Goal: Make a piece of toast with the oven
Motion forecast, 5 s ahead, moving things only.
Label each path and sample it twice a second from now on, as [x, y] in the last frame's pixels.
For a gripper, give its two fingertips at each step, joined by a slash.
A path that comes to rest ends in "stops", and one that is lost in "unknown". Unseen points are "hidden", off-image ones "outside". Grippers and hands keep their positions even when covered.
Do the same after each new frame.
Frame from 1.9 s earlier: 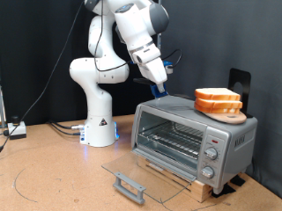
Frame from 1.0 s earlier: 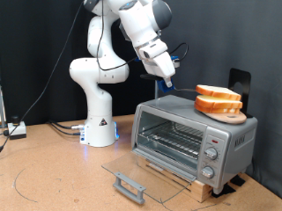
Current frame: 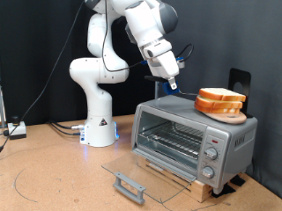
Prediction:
slice of bread: [222, 95] [222, 95] [224, 95] [226, 94] [218, 87] [209, 81] [201, 75] [184, 76] [162, 76] [143, 79] [134, 86]
fork with blue grip block: [172, 87] [182, 91] [193, 92] [199, 94] [190, 88] [182, 83] [173, 78] [155, 79] [132, 79] [113, 81] [104, 88]
gripper: [173, 88]/[169, 87] [183, 91]/[179, 90] [194, 92]/[189, 91] [200, 94]/[196, 94] [199, 92]/[195, 91] [189, 83]/[186, 82] [174, 79]/[171, 78] [157, 80]/[156, 79] [131, 81]/[132, 79] [107, 83]/[110, 80] [104, 89]/[106, 86]

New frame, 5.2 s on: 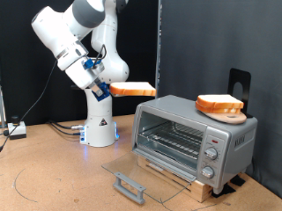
slice of bread: [133, 89] [119, 113] [124, 121] [136, 125] [148, 128] [160, 131] [167, 134] [163, 137] [163, 137] [173, 131] [177, 132]
fork with blue grip block: [103, 91] [91, 111] [95, 120] [108, 123] [121, 126] [134, 129] [141, 129] [136, 131] [136, 130] [147, 126] [150, 127]
gripper: [101, 94]/[104, 91] [88, 114]/[91, 110] [93, 124]/[95, 119] [102, 129]/[104, 124] [117, 132]/[116, 127] [134, 131]/[130, 127] [144, 131]/[138, 128] [137, 133]/[132, 130] [135, 133]/[131, 130] [149, 129]/[143, 126] [155, 128]/[149, 125]

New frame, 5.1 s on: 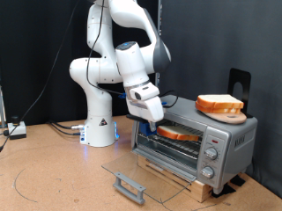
fork with blue grip block: [150, 127] [133, 138] [130, 138] [127, 133] [127, 132] [132, 133] [128, 131] [116, 125] [124, 108] [133, 91] [147, 92]
gripper: [152, 129]/[146, 127] [134, 140]/[129, 136] [132, 141]/[127, 137] [130, 136]/[125, 133] [129, 135]/[125, 132] [134, 135]/[129, 131] [129, 134]/[125, 130] [116, 128]/[115, 124] [130, 105]/[126, 103] [134, 92]/[130, 91] [155, 81]/[146, 81]

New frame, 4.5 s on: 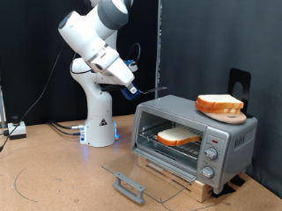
fork with blue grip block: [133, 91] [147, 92] [160, 92] [171, 94] [173, 100] stops
gripper: [134, 92]/[130, 91] [155, 81]/[146, 81] [170, 86]/[161, 86] [175, 92]/[167, 91] [181, 89]/[166, 88] [182, 75]/[166, 76] [168, 80]/[156, 81] [143, 88]/[136, 88] [124, 95]/[119, 94] [116, 114]/[124, 107] [117, 120]/[126, 106]

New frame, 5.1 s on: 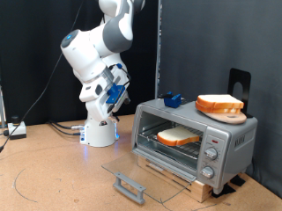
gripper: [117, 120]/[127, 104] [115, 124]/[126, 106] [102, 141]/[117, 122] [95, 144]/[110, 125] [83, 152]/[99, 131] [83, 159]/[99, 138] [83, 163]/[98, 142] [84, 171]/[98, 150] [93, 177]/[106, 156] [110, 176]/[122, 156] [118, 167]/[127, 146]

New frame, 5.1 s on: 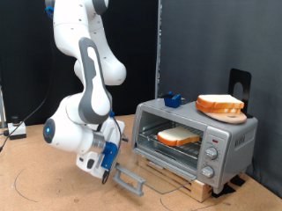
glass oven door with grey handle: [147, 172] [152, 161] [157, 150] [165, 141] [168, 139] stops
gripper: [118, 164]/[126, 142] [122, 143]/[126, 120] [129, 127]/[131, 104] [139, 114]/[139, 92] [145, 106]/[146, 84] [130, 110]/[136, 88] [121, 112]/[127, 90] [105, 121]/[113, 98] [103, 122]/[111, 99] [116, 127]/[122, 103] [121, 131]/[128, 106]

